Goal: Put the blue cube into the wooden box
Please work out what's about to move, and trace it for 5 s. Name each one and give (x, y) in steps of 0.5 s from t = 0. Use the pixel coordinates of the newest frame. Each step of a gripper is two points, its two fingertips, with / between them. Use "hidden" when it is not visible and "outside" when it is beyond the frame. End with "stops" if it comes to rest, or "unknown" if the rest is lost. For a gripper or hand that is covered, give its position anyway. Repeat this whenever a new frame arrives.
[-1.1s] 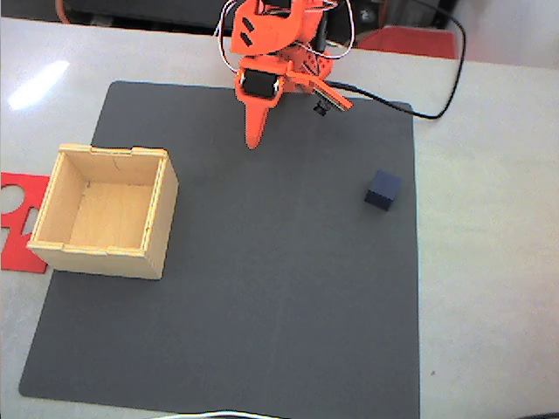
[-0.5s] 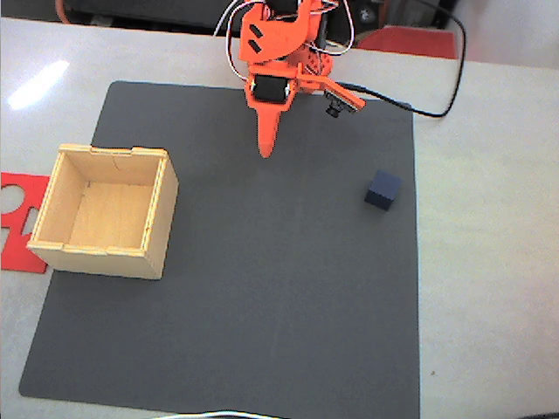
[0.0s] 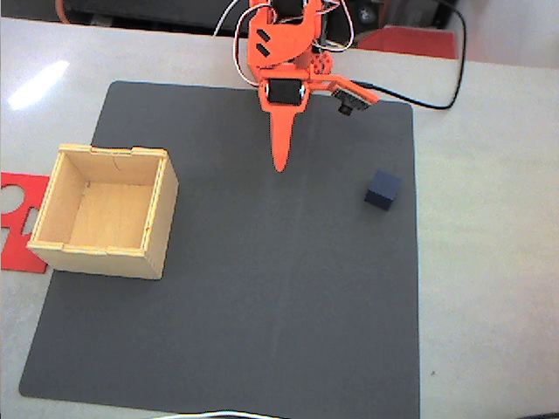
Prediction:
dark blue cube: (383, 190) (383, 190) (383, 190) (383, 190) (383, 190) (383, 190) (358, 196) (273, 194) (150, 166) (81, 163) (91, 196)
gripper: (277, 164)/(278, 171) (259, 184)/(263, 203) (333, 192)/(374, 213) (372, 180)/(427, 205) (360, 173)/(404, 204) (362, 183)/(400, 210) (361, 187)/(376, 198) (233, 190)/(240, 207) (111, 132)/(103, 145) (78, 173)/(67, 186) (100, 197)/(89, 212)

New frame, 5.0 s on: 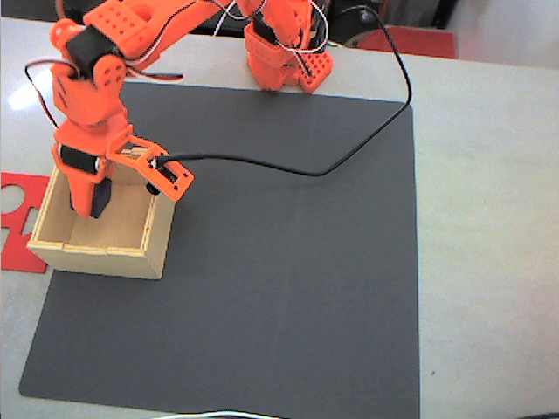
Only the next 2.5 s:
dark blue cube: (91, 196) (100, 239) stops
gripper: (100, 197)/(89, 212) (112, 203)/(97, 227) (89, 129)/(89, 129) outside outside (278, 127)/(278, 127)

